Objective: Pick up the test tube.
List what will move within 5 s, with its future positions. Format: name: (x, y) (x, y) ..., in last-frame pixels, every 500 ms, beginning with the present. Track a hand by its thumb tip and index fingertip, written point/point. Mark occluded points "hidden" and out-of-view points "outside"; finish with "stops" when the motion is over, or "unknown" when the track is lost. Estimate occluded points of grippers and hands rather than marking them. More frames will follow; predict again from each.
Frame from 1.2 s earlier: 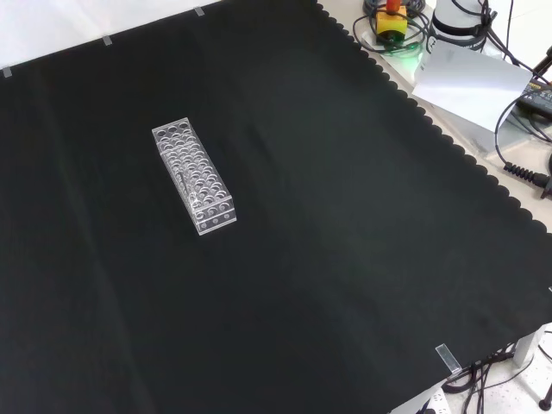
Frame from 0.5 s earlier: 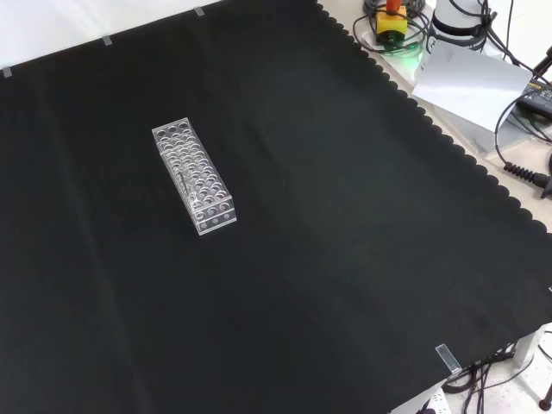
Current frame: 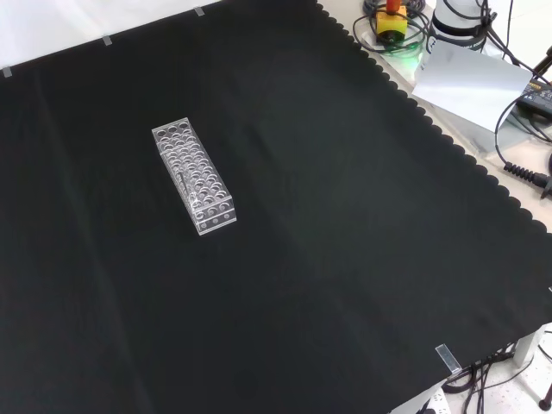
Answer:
white five-fingered robot hand: outside outside (254, 47)/(180, 37) (241, 94)/(168, 94) (226, 130)/(164, 130) (218, 147)/(167, 144) (211, 160)/(172, 154) (201, 159)/(171, 153) (205, 167)/(180, 161) (206, 172)/(181, 167) (208, 178)/(182, 173)

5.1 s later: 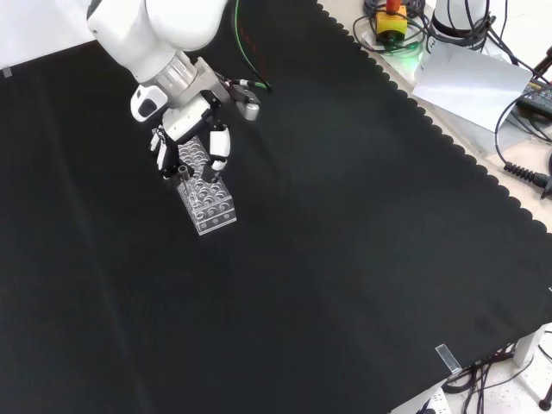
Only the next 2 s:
clear test tube: (190, 191) (198, 193) (204, 192) (203, 186) (198, 175)
white five-fingered robot hand: (208, 179)/(182, 174) (212, 181)/(187, 182) (214, 182)/(191, 185) (211, 178)/(190, 179) (205, 167)/(184, 166)

